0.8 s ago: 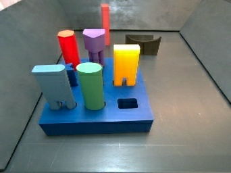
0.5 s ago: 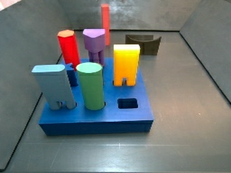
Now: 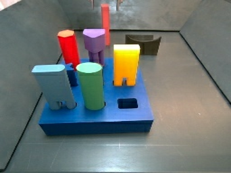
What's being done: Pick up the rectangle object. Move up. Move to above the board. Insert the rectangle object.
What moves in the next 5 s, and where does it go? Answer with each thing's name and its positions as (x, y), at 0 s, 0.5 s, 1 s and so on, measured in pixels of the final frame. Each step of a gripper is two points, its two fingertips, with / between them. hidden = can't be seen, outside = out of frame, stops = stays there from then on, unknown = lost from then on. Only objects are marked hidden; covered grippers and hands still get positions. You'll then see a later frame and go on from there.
red rectangular peg: (106, 25) (106, 25) (107, 24) (107, 23) (107, 18) (107, 14) (101, 7) (99, 3) (99, 1) (102, 2) (109, 4)
gripper: (117, 10)/(96, 10) (116, 20)/(95, 19) (111, 20)/(101, 19) (113, 19)/(103, 19) (114, 18)/(105, 18) (113, 7)/(103, 6) outside outside outside outside outside

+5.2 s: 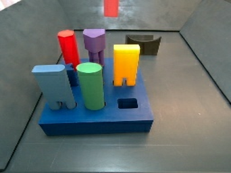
red rectangular peg: (111, 4) (110, 4) (106, 7) (113, 13) (117, 22) (117, 33) (122, 49) (130, 65) (133, 70) (132, 72) (130, 73)
gripper: outside outside outside outside outside (126, 15)/(118, 9) (129, 46)/(126, 37) (138, 67)/(136, 56) (143, 73)/(141, 60) (140, 73)/(137, 61) (137, 77)/(134, 64)

